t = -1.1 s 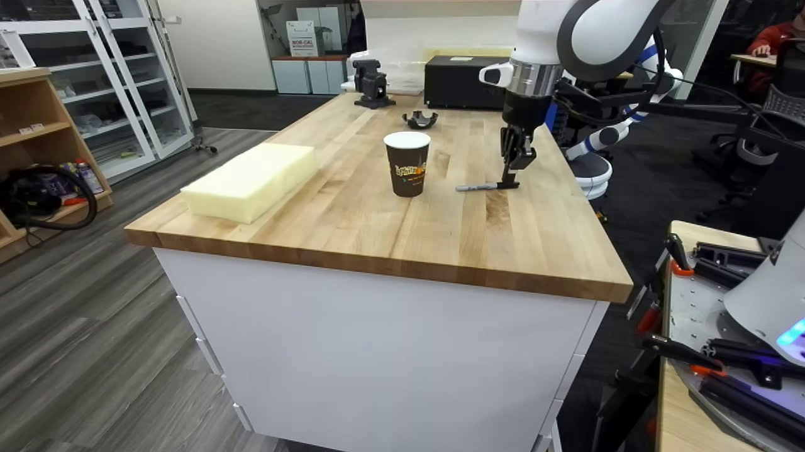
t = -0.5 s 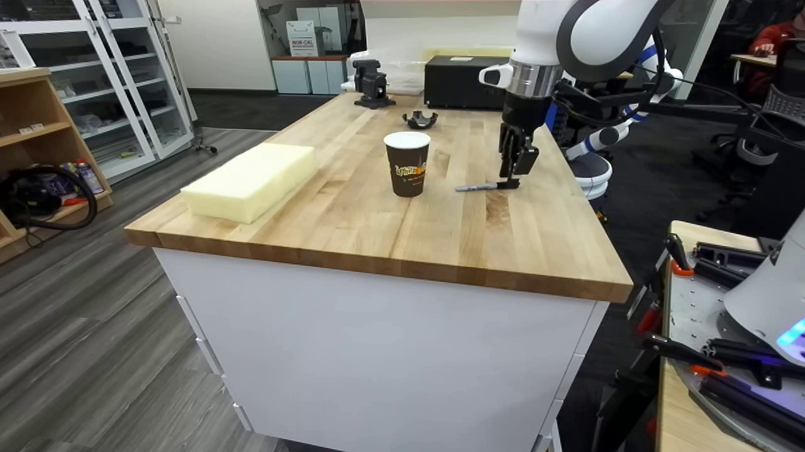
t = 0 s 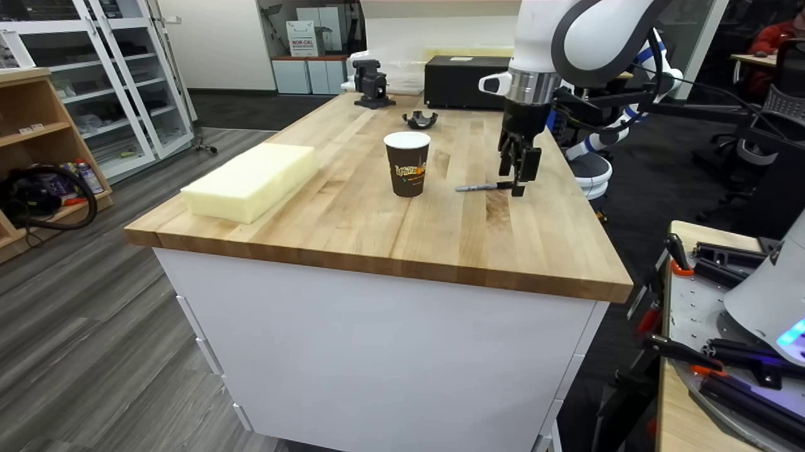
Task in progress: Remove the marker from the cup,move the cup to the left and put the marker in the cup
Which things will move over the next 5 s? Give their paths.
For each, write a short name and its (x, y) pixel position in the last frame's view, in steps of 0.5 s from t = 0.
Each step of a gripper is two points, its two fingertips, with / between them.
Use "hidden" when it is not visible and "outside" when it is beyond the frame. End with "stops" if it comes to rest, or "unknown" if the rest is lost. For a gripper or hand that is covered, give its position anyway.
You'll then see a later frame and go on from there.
grey marker with black cap: (488, 187) (488, 187) (488, 189) (490, 187) (493, 175) (491, 160) (485, 147) (481, 130) (474, 119) (465, 114) (453, 118)
gripper: (503, 175)/(516, 194) (503, 184)/(511, 195) (504, 187)/(506, 190) (507, 188)/(509, 191) (509, 173)/(512, 176) (508, 158)/(510, 161) (501, 145)/(504, 147) (498, 127)/(500, 130) (490, 116)/(493, 118) (482, 112)/(485, 114) (469, 117)/(471, 120)

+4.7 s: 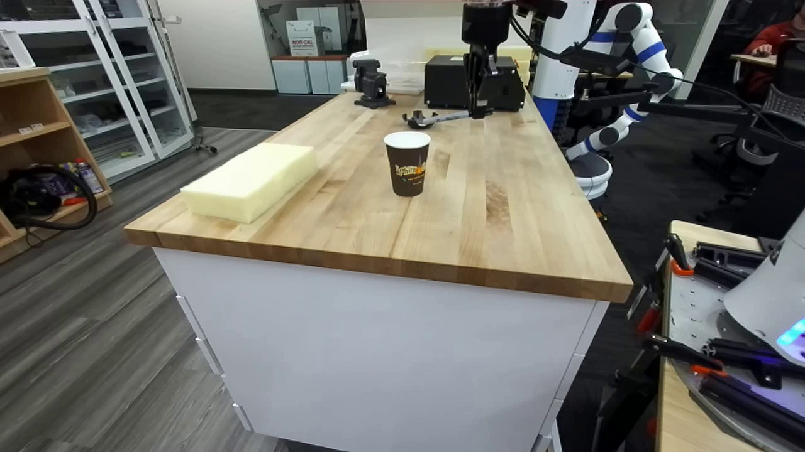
grey marker with black cap: (458, 116) (449, 120) (445, 118) (444, 120) (442, 123) (440, 124) (437, 124) (434, 124) (432, 124) (430, 124) (426, 131)
gripper: (475, 114)/(478, 117) (467, 119)/(469, 121) (463, 115)/(465, 118) (454, 117)/(457, 120) (455, 120)/(458, 122) (459, 117)/(462, 119) (452, 115)/(455, 117) (449, 117)/(452, 119) (450, 113)/(453, 115) (447, 112)/(450, 114) (439, 114)/(442, 116)

